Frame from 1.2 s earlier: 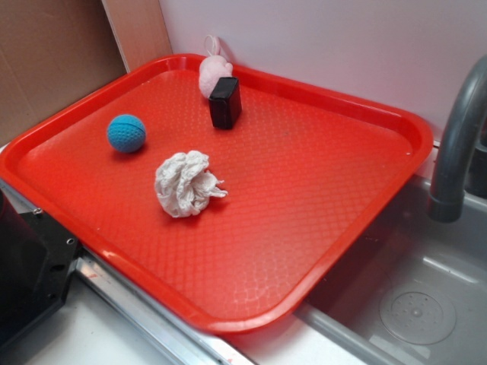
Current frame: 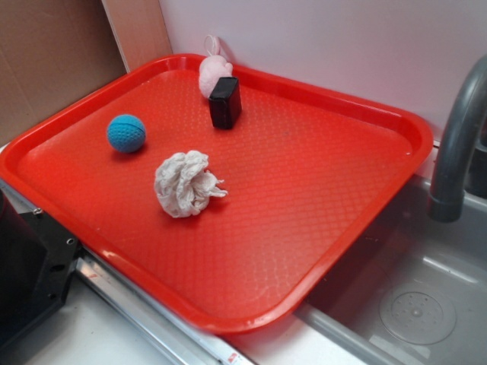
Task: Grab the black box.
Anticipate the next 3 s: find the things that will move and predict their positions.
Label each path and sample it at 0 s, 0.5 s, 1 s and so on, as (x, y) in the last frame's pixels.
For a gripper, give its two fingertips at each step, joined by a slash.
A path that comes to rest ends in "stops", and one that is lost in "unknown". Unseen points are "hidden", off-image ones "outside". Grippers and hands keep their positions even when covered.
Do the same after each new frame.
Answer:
black box: (225, 103) (225, 103) (225, 103) (225, 103) (224, 102) (189, 60) hidden
robot's right gripper: outside (137, 32)/(198, 40) (200, 98)/(250, 109) (206, 108)/(253, 120) (211, 107)/(244, 115) (179, 53)/(210, 56) outside

